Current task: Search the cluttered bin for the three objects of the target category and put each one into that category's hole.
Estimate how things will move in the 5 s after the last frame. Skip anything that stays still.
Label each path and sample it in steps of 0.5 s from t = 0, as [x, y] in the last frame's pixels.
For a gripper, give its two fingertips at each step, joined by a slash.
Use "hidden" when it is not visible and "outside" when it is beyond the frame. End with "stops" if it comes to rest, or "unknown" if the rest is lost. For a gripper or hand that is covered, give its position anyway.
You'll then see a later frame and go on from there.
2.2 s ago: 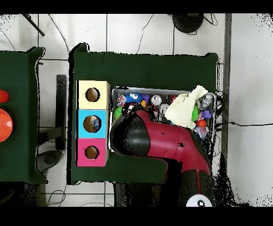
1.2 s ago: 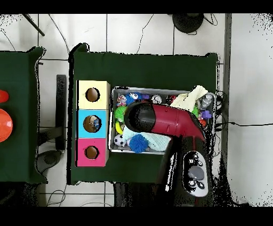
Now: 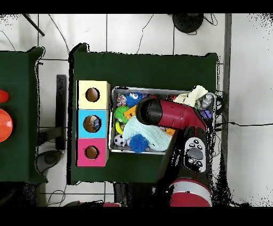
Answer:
robot gripper: [146, 108]/[161, 110] [150, 109]/[165, 111] [153, 109]/[168, 112] [152, 111]/[167, 113] [151, 112]/[166, 115] [150, 113]/[165, 116] [150, 114]/[165, 116] [151, 114]/[166, 116] [153, 114]/[167, 117] [153, 116]/[168, 119] [151, 119]/[166, 122]

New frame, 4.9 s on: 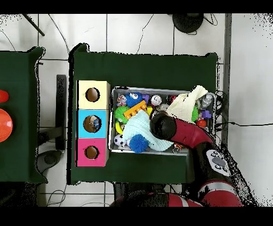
light blue cloth: [146, 133] [144, 132] [143, 132] [143, 132] [142, 133] [142, 136] [143, 136] hidden hidden [144, 136] [144, 136]
robot gripper: [152, 119]/[166, 121] [149, 122]/[164, 125] [149, 122]/[163, 125] [149, 122]/[163, 125] [151, 127]/[160, 128] [145, 133]/[154, 135] [132, 133]/[142, 134] [118, 128]/[127, 130] [106, 126]/[115, 127] [97, 125]/[106, 126] [92, 123]/[102, 123]

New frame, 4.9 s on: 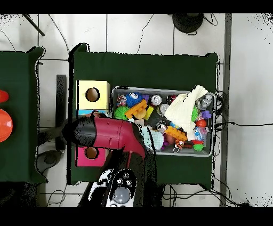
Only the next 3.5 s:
robot gripper: [93, 123]/[102, 124] [91, 120]/[100, 120] [84, 119]/[93, 119] [80, 122]/[90, 122] [78, 125]/[87, 124] [81, 126]/[90, 125] [79, 125]/[93, 124] [77, 125]/[95, 125]

